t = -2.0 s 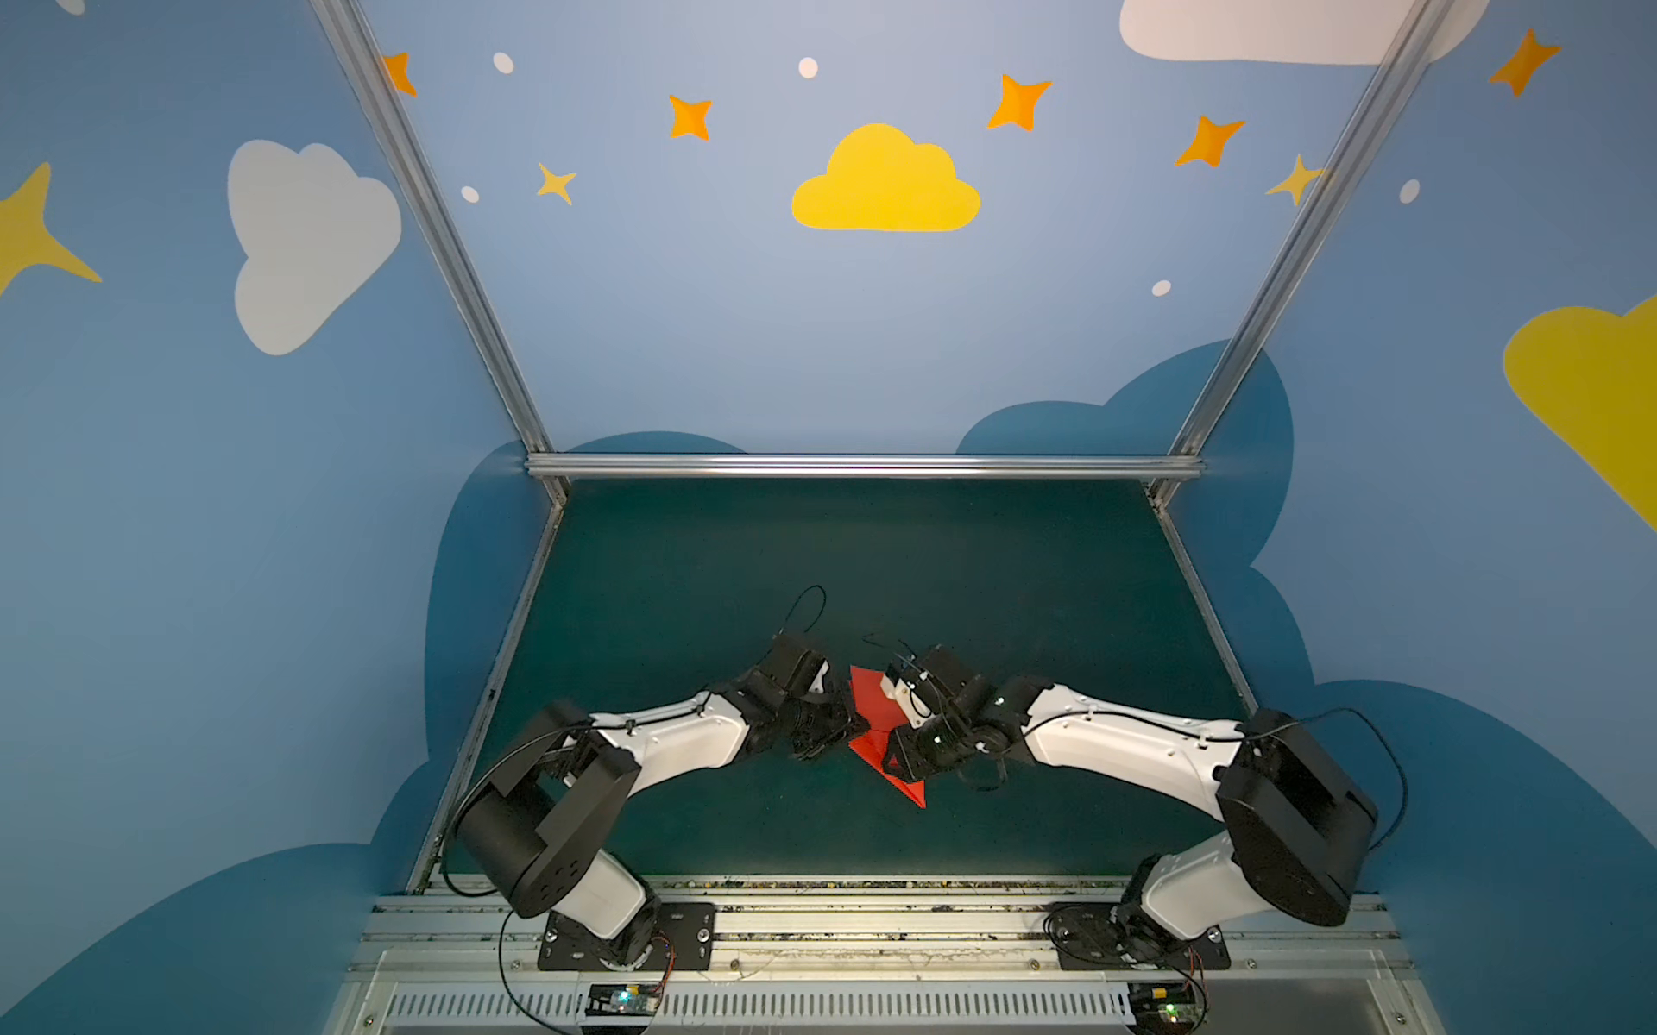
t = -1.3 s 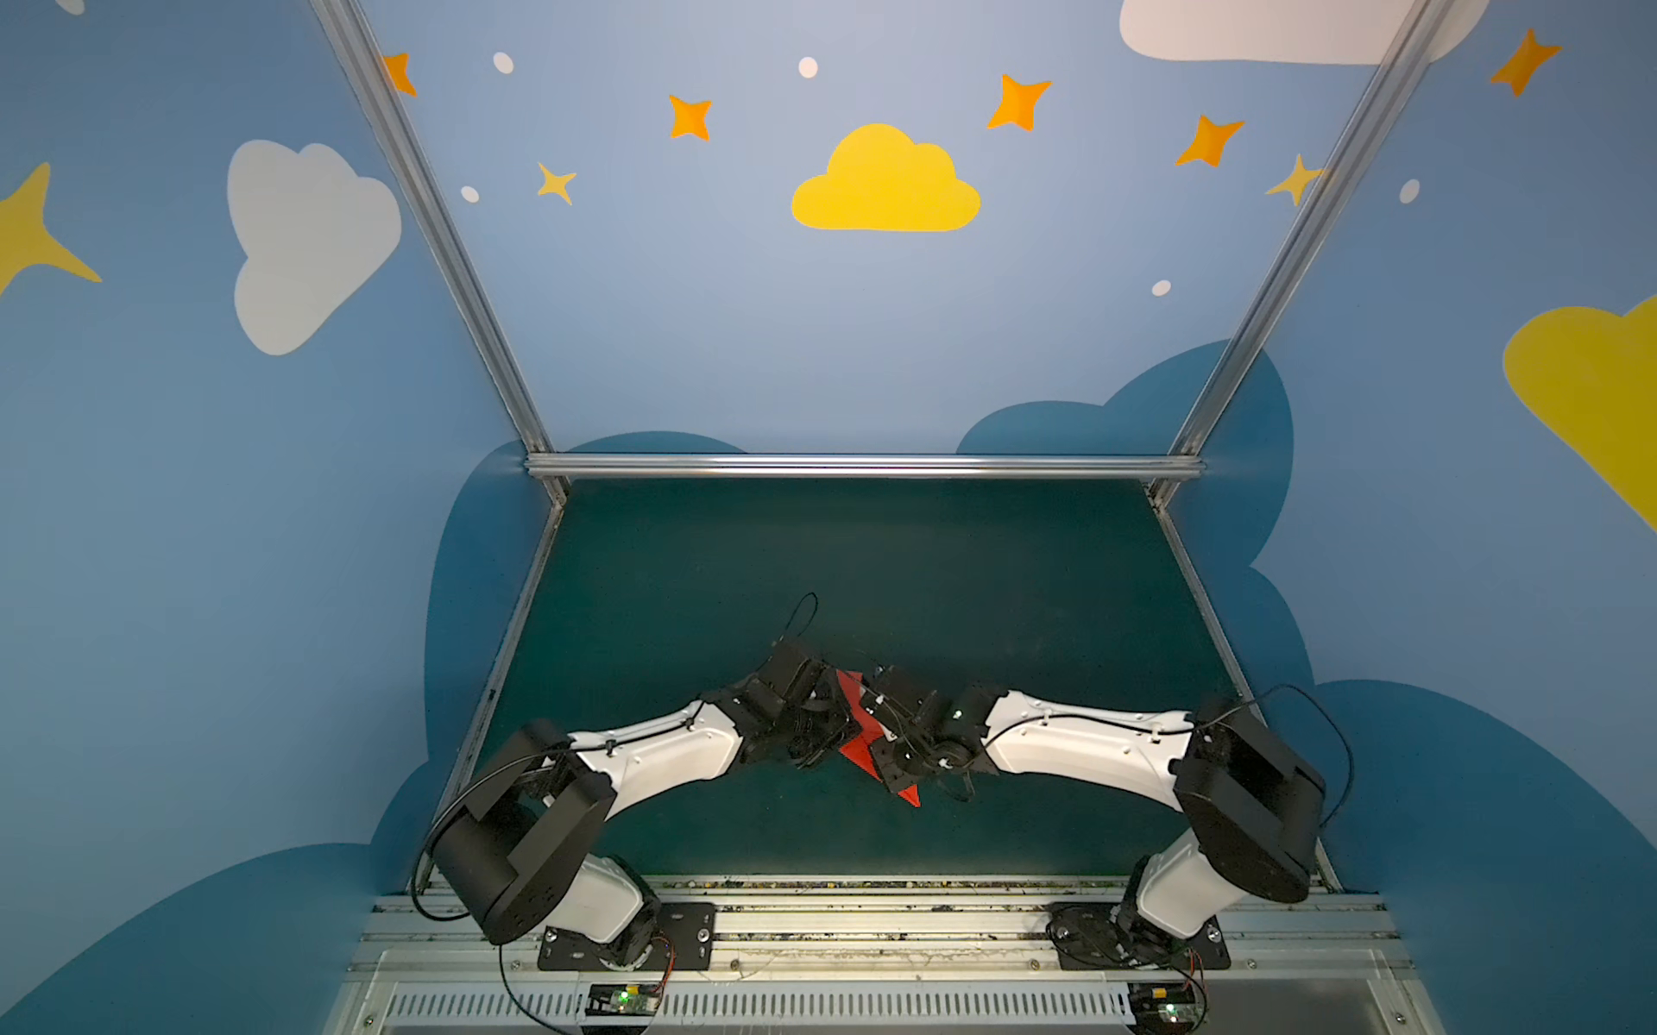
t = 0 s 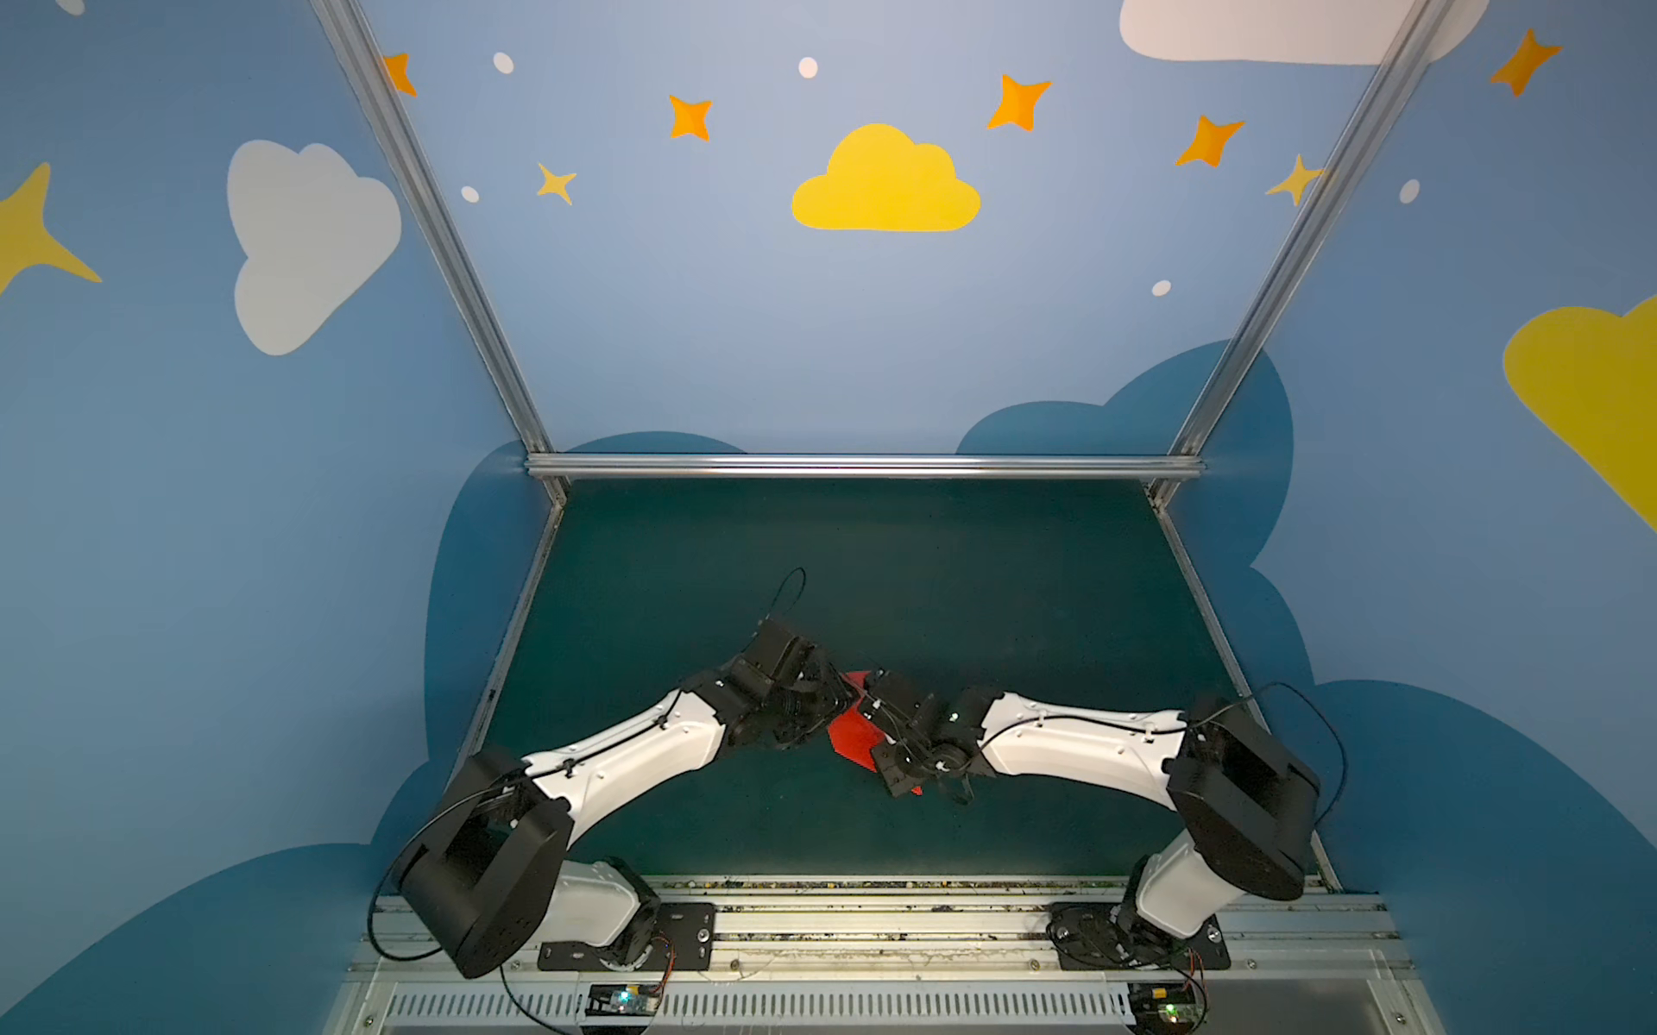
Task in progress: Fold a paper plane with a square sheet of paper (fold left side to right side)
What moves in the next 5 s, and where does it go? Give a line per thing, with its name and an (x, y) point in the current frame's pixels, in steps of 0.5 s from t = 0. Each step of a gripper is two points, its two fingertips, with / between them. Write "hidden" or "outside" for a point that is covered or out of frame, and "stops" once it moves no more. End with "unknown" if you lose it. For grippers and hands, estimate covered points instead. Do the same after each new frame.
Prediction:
left gripper: (857, 696)/(860, 688) (838, 718)/(840, 710) (854, 740)/(857, 732) (860, 740)/(862, 732) (860, 740)/(862, 732) (860, 740)/(862, 732) (860, 740)/(862, 732) (858, 741)/(861, 734) (851, 739)/(854, 731) (849, 733)/(852, 726) (865, 732)/(867, 725)
right gripper: (896, 794)/(888, 787) (896, 775)/(890, 767) (888, 766)/(886, 758) (883, 763)/(880, 756) (879, 768)/(874, 760) (887, 781)/(880, 775) (893, 787)/(885, 781) (892, 788)/(884, 783) (890, 783)/(884, 777) (888, 770)/(886, 762) (888, 768)/(886, 761)

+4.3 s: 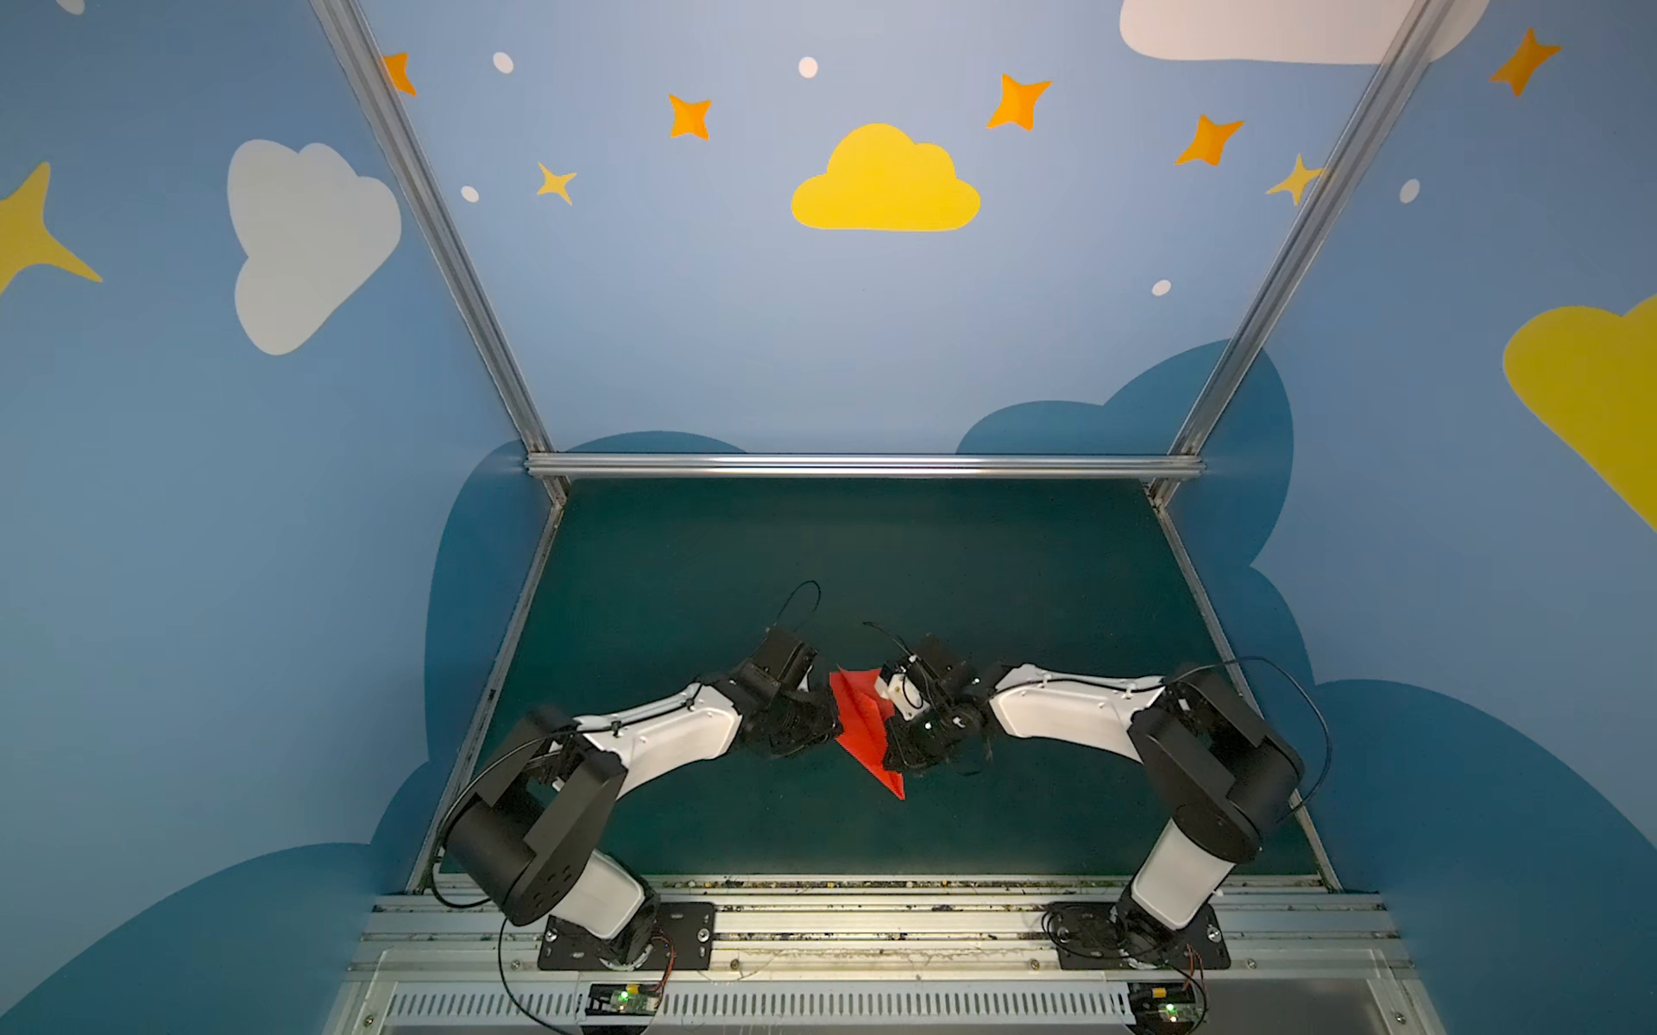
left gripper: (839, 732)/(841, 724) (863, 734)/(866, 726) (867, 730)/(870, 722) (871, 726)/(874, 718) (862, 704)/(865, 696) (850, 685)/(853, 677) (856, 696)/(859, 688) (871, 719)/(873, 711) stops

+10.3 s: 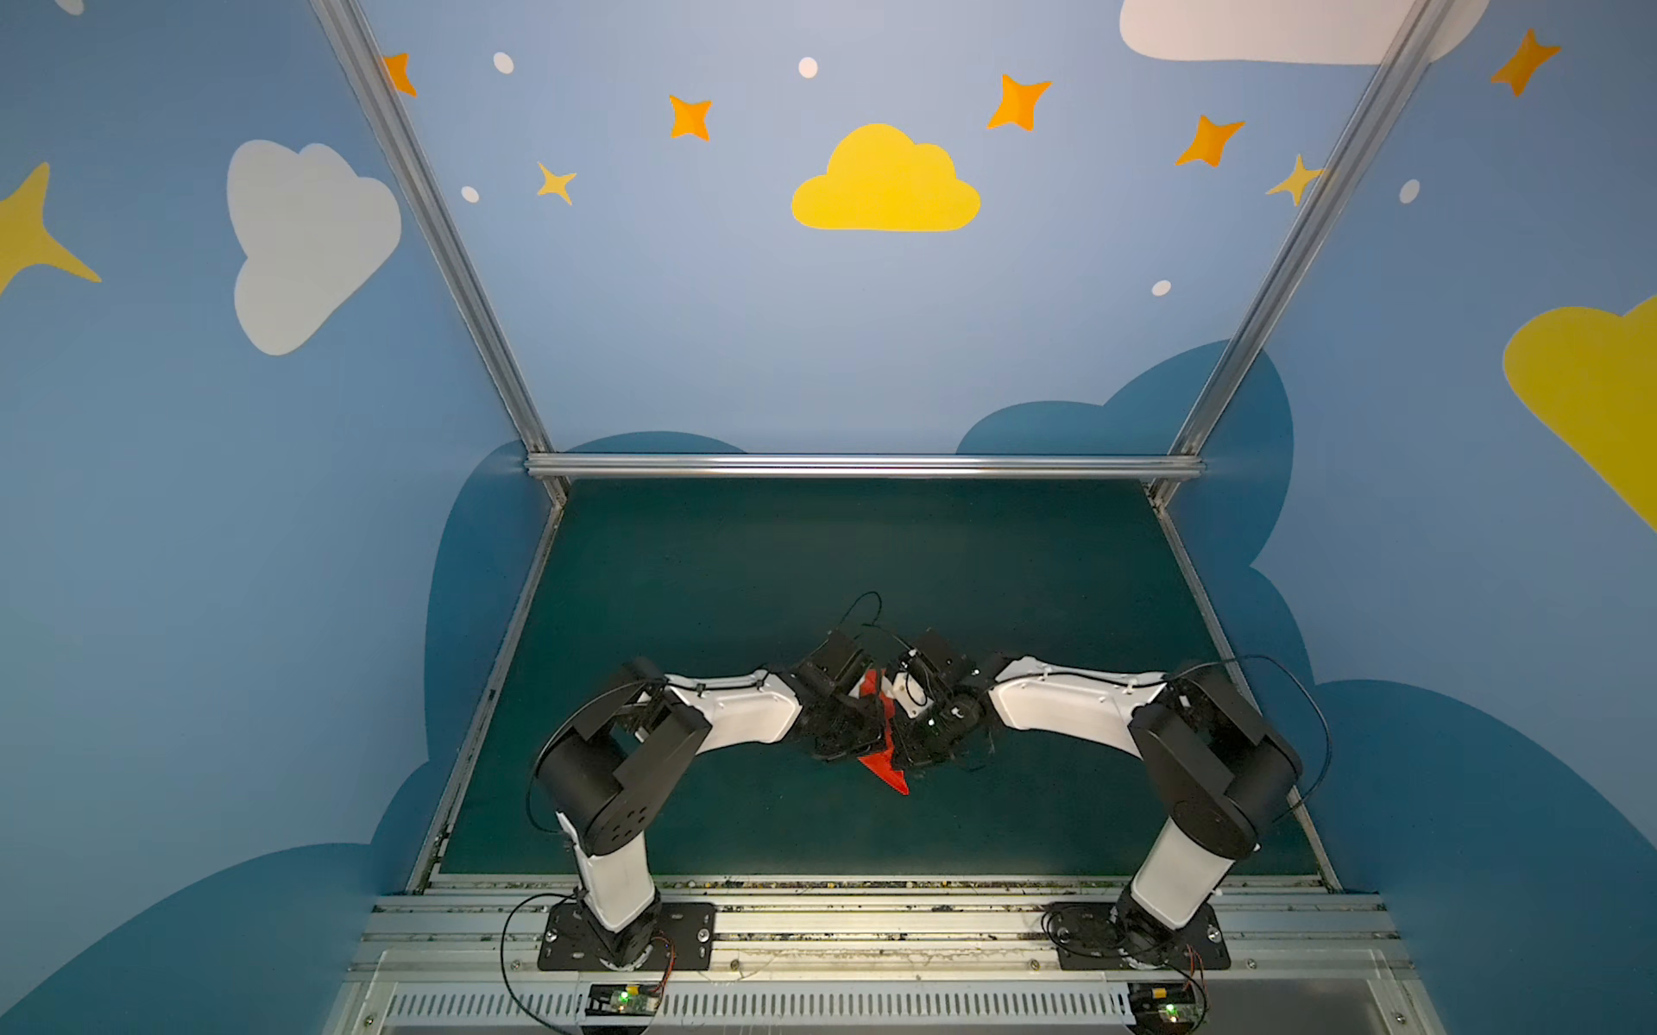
left gripper: (883, 748)/(886, 740) (883, 748)/(886, 740) (883, 748)/(886, 740) (883, 748)/(886, 740) (883, 748)/(886, 740) (883, 748)/(886, 740) (883, 748)/(886, 740) (857, 712)/(860, 704) (849, 697)/(852, 689) (872, 732)/(875, 725) (890, 760)/(892, 752)
right gripper: (896, 768)/(893, 761) (896, 773)/(891, 765) (900, 784)/(895, 776) (905, 795)/(900, 787) (922, 799)/(916, 791) (901, 771)/(896, 763) stops

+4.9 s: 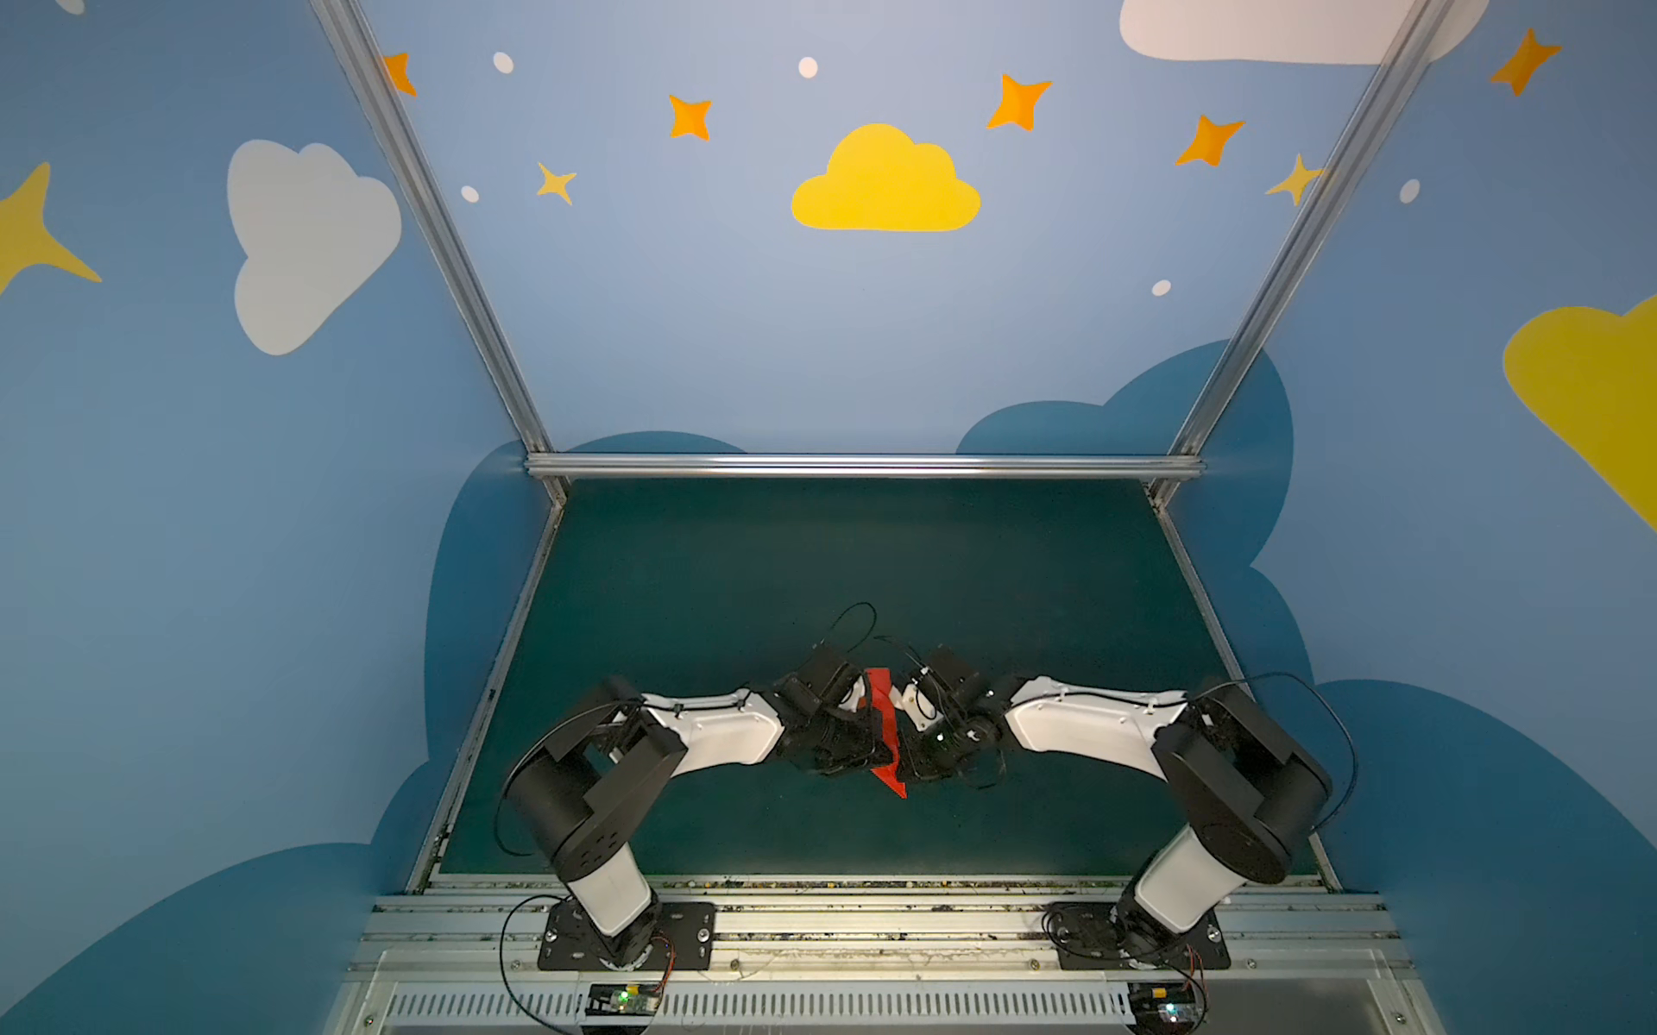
left gripper: (891, 761)/(893, 753) (886, 758)/(888, 750) (870, 722)/(873, 714) (849, 688)/(852, 681) (858, 686)/(860, 678) (875, 732)/(878, 724) (865, 727)/(867, 719) (844, 701)/(847, 693) (857, 710)/(860, 703) (857, 712)/(860, 704) (849, 688)/(852, 681)

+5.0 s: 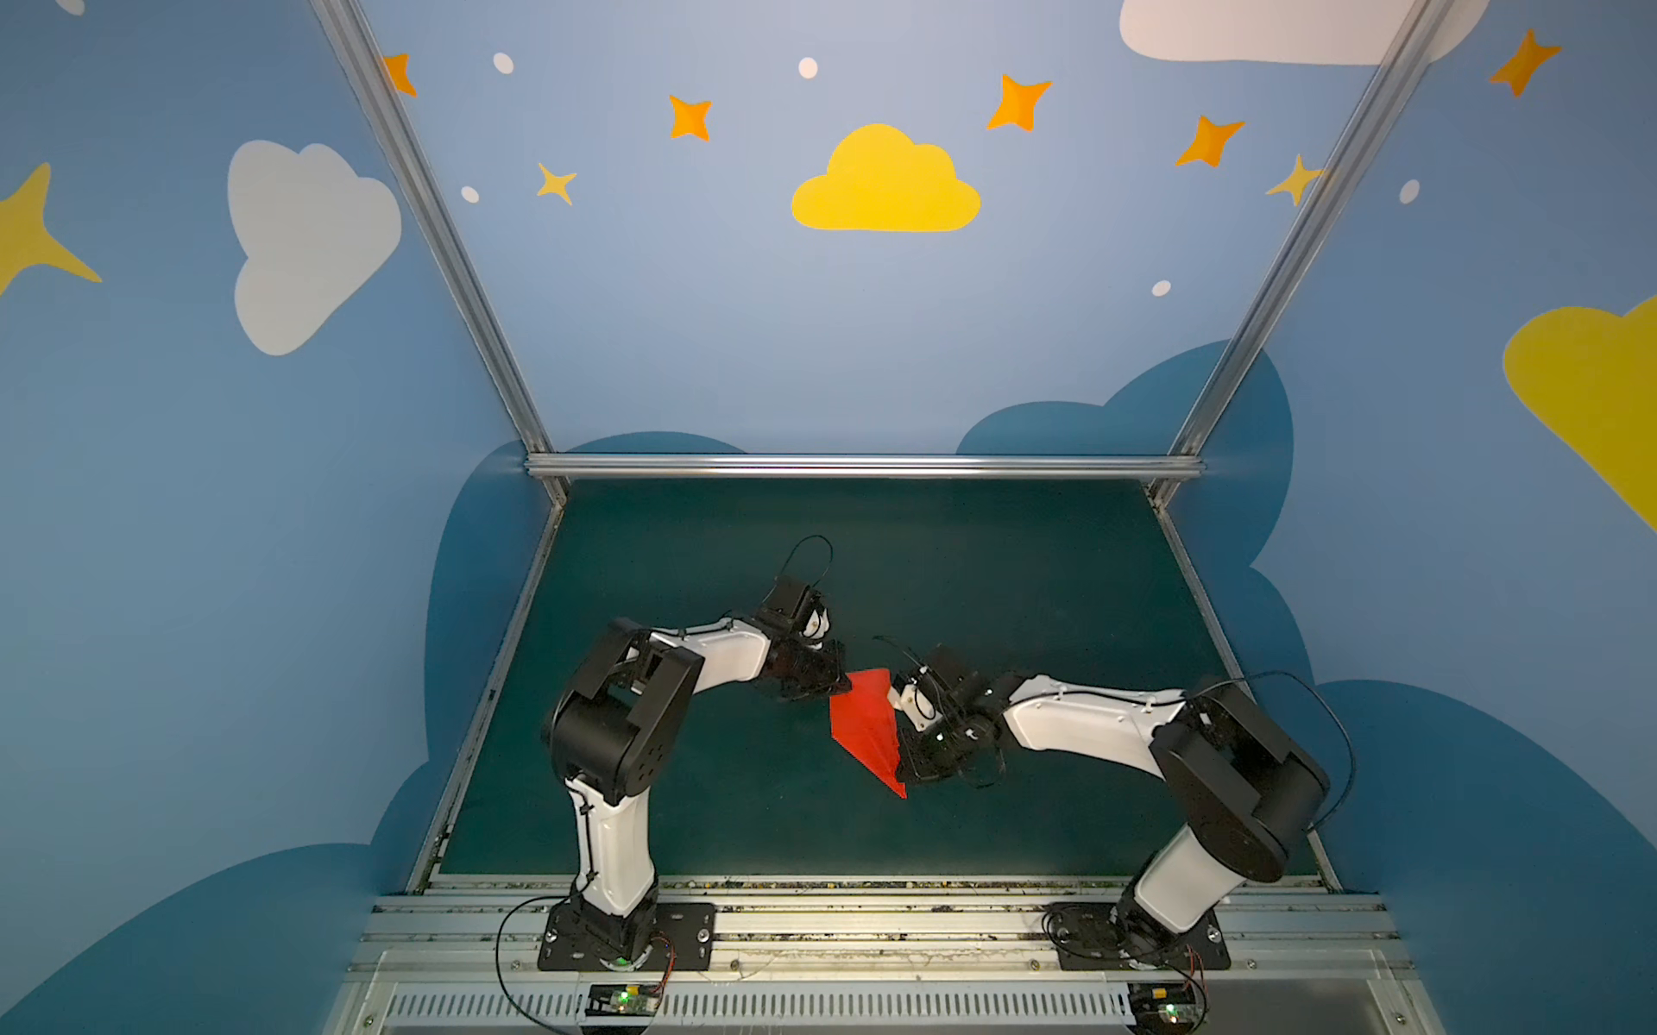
red folded paper: (865, 719) (865, 719) (865, 719) (865, 719) (865, 719) (865, 719) (875, 694) (885, 670) (929, 618) (975, 669) (965, 708)
left gripper: (849, 688)/(852, 681) (816, 662)/(818, 655) (834, 662)/(836, 655) (865, 699)/(867, 691) (865, 709)/(867, 701) (865, 709)/(867, 701) (856, 683)/(858, 675) (847, 657)/(849, 649) (797, 630)/(799, 622) (741, 638)/(744, 630) (729, 646)/(731, 638)
right gripper: (901, 779)/(896, 771) (901, 779)/(896, 771) (911, 779)/(906, 771) (935, 784)/(932, 771) (914, 800)/(922, 771) (896, 789)/(898, 779) (903, 752)/(904, 743) (910, 716)/(910, 707) (952, 666)/(950, 656) (1002, 727)/(995, 718) (927, 785)/(900, 791)

